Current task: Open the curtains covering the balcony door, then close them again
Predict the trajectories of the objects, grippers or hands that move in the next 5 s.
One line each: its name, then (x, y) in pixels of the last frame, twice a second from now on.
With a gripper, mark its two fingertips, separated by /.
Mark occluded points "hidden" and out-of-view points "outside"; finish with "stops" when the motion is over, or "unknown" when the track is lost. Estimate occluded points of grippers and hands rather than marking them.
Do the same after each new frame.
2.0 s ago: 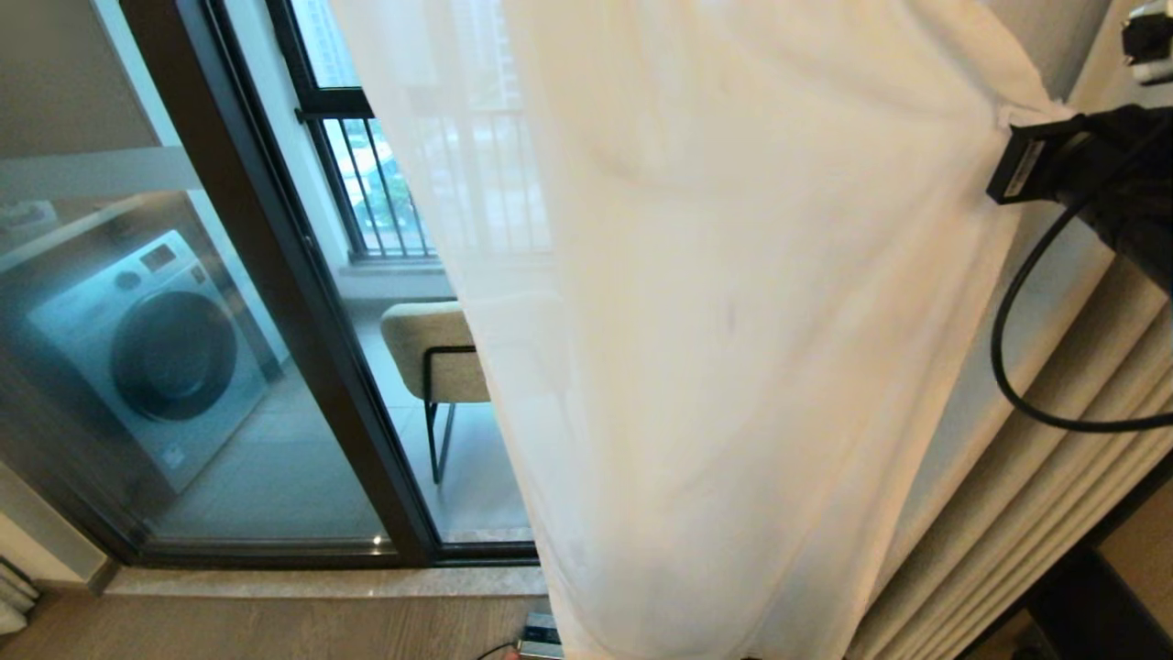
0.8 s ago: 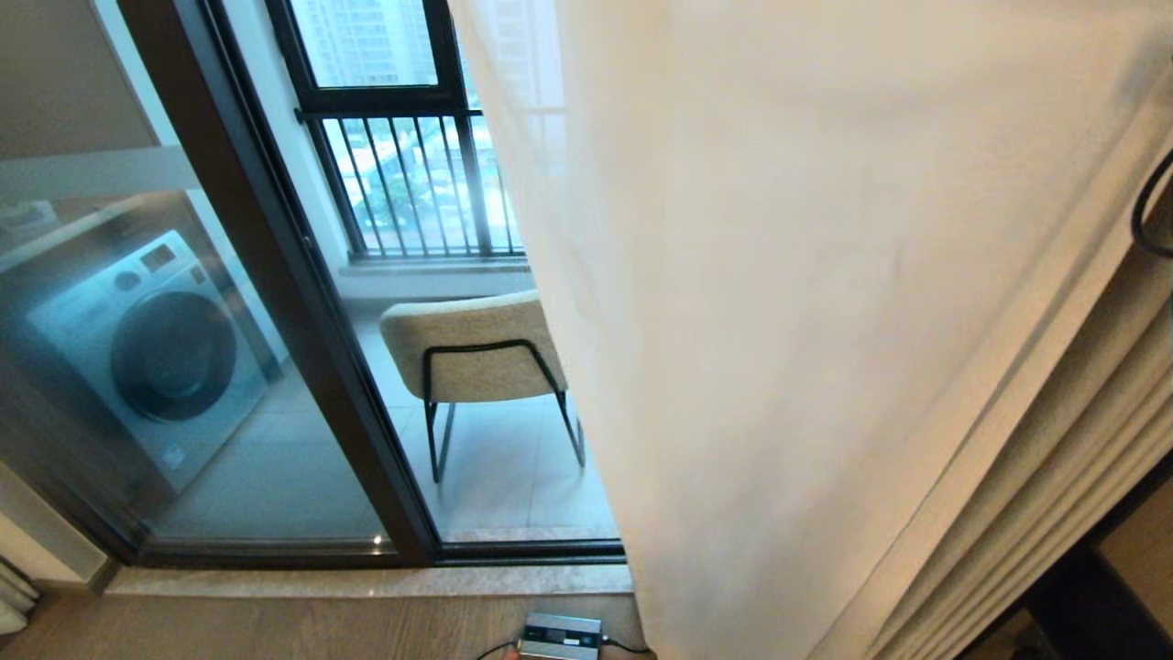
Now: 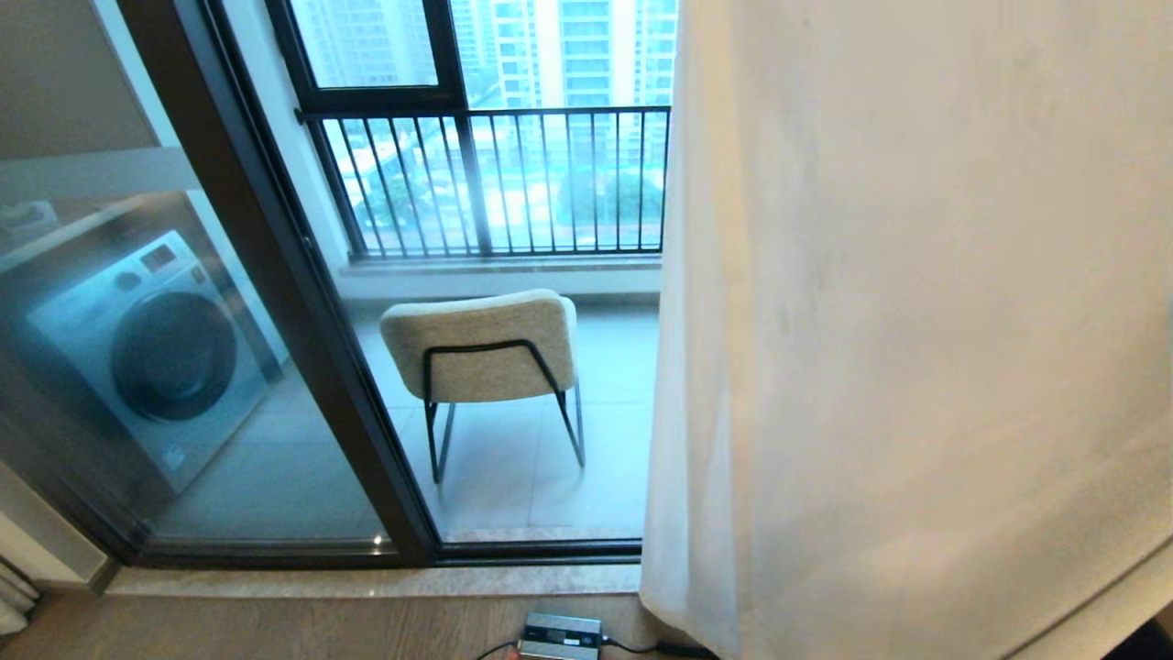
white sheer curtain: (913, 325) (954, 342) (975, 350) (994, 359) (998, 361) (989, 348) (952, 312) (915, 298) (903, 291) (891, 293) (878, 297)
robot's right gripper: outside outside outside outside outside outside outside (1091, 118)/(1093, 117) (1068, 138)/(1101, 124) (1069, 189)/(1113, 171) (1117, 260)/(1150, 238)

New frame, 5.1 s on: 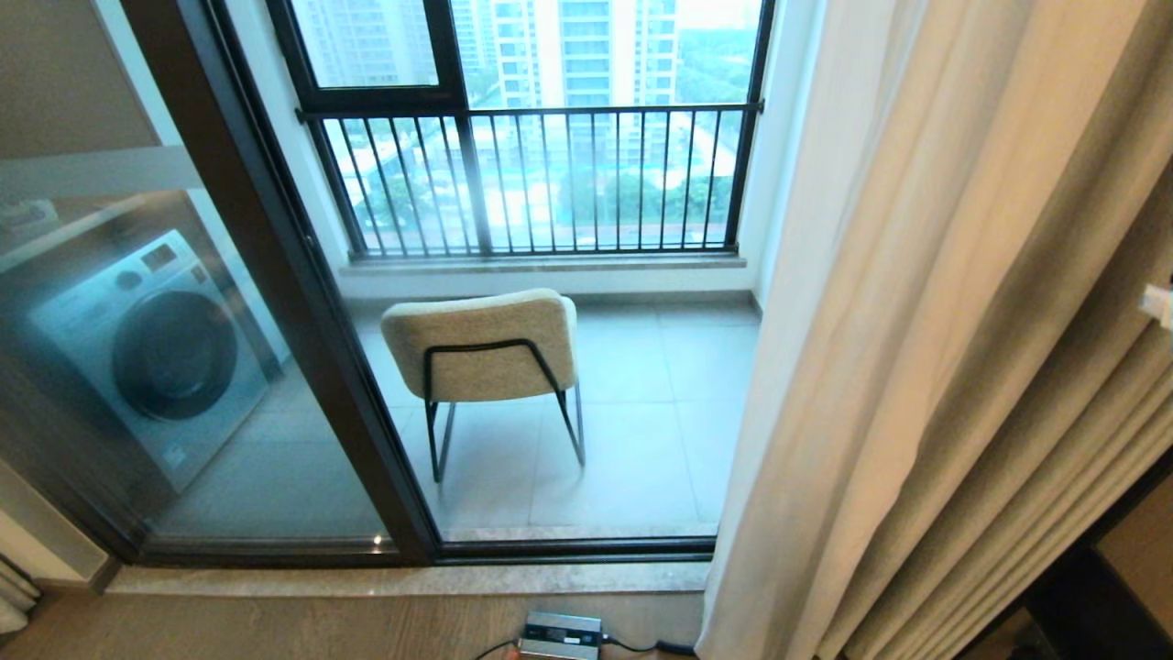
robot's right gripper: (1133, 275)/(1160, 255) outside (1157, 575)/(1160, 574) (1146, 655)/(1149, 654) outside outside outside outside (1165, 521)/(1167, 518) (1078, 339)/(1079, 337) (924, 136)/(926, 134)

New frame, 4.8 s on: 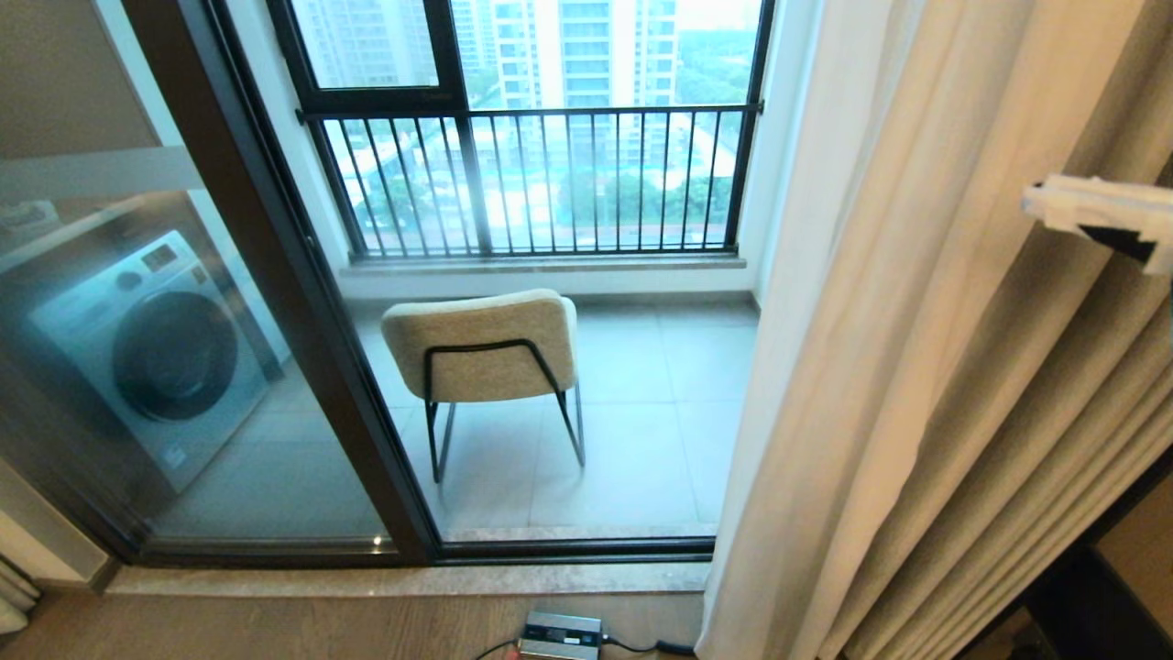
robot's right gripper: (1002, 181)/(1003, 179) (862, 114)/(889, 102) (871, 71)/(949, 53) (908, 98)/(1007, 77) (888, 57)/(992, 38) (835, 53)/(931, 35) (826, 45)/(919, 28) (810, 59)/(899, 42) (824, 49)/(874, 40) (853, 33)/(856, 33) outside

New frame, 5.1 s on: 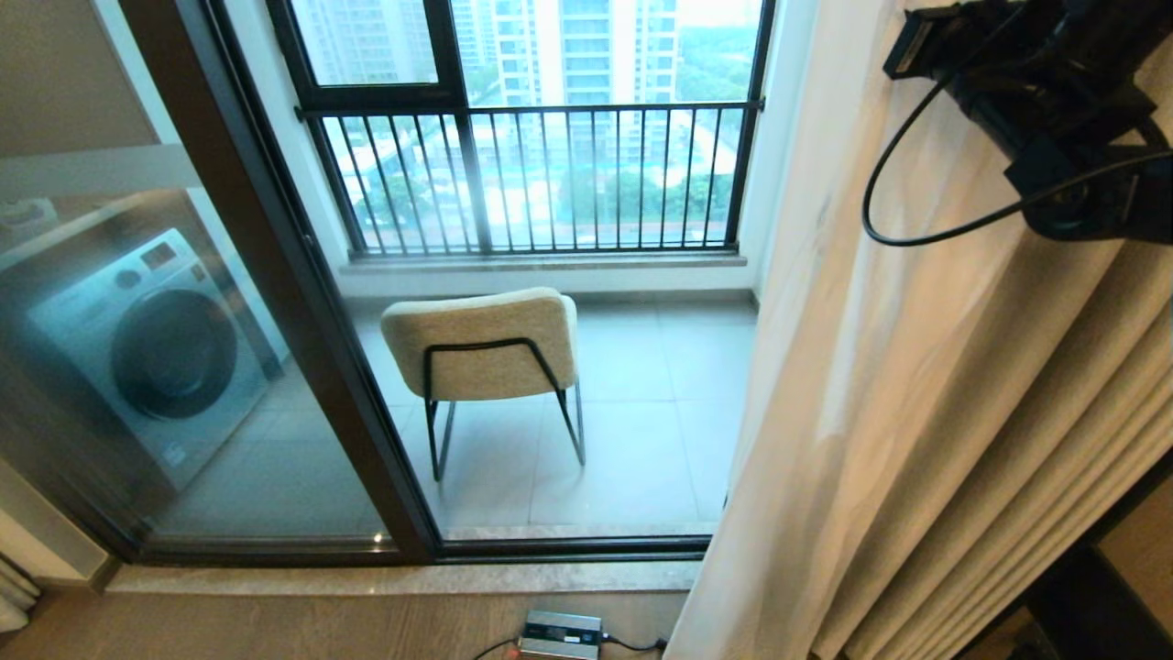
white sheer curtain: (867, 304) (852, 308) (841, 306) (835, 304) (830, 301) (833, 301) (836, 301) (839, 304) (843, 302) (850, 301) (877, 299)

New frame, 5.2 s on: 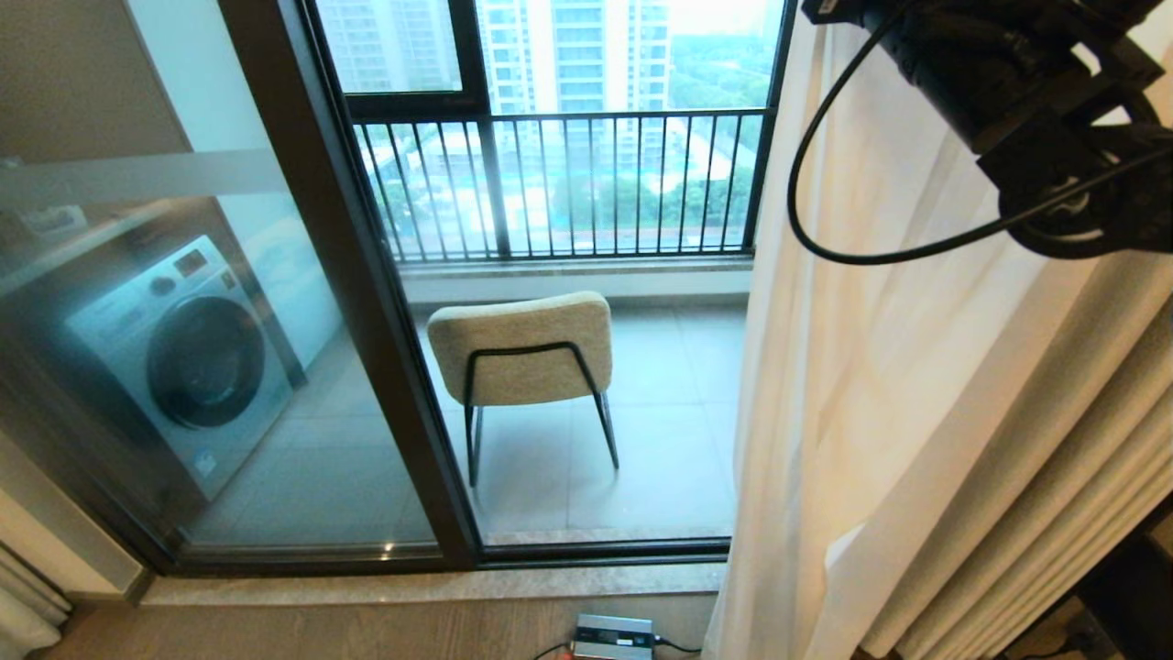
white sheer curtain: (889, 299) (896, 305) (903, 311) (916, 317) (927, 324) (934, 329) (937, 331) (935, 332) (930, 332) (925, 332) (902, 325)

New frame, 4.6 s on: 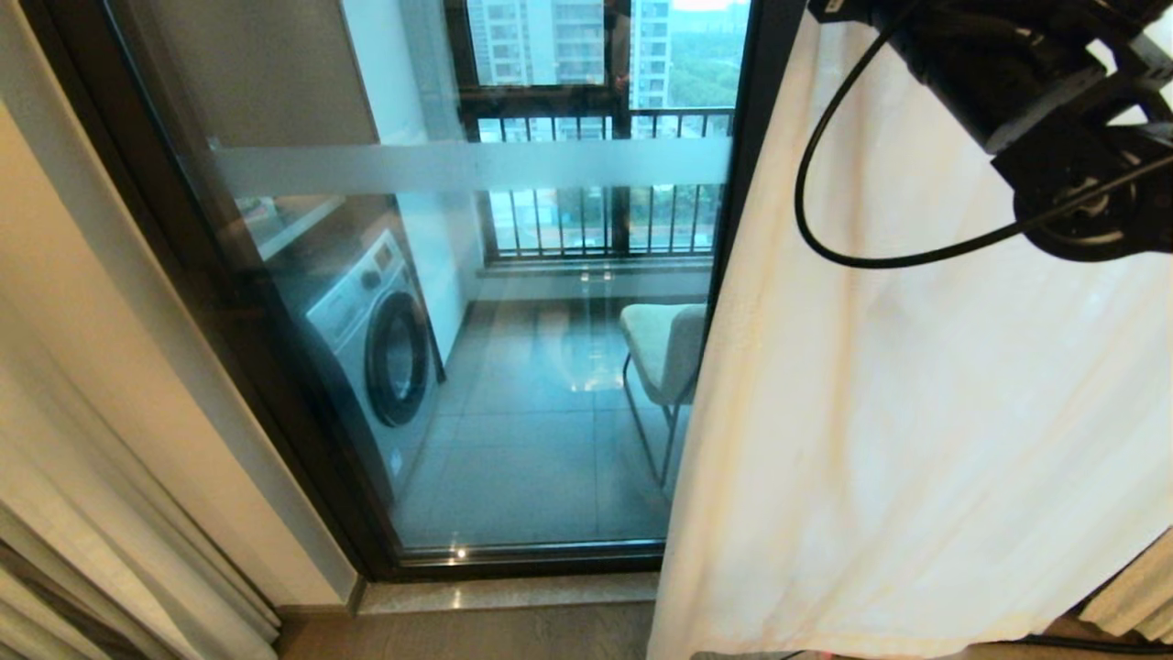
white sheer curtain: (924, 332) (896, 323) (869, 315) (887, 324) (924, 325) (942, 323) (956, 321) (960, 321) (949, 321) stops
robot's right gripper: outside outside outside (430, 91)/(433, 89) (434, 100)/(437, 99) (479, 155)/(482, 154) (612, 173)/(630, 164) (724, 222)/(789, 193) (808, 338)/(892, 297) (912, 460)/(1010, 410) (1018, 576)/(1129, 524)

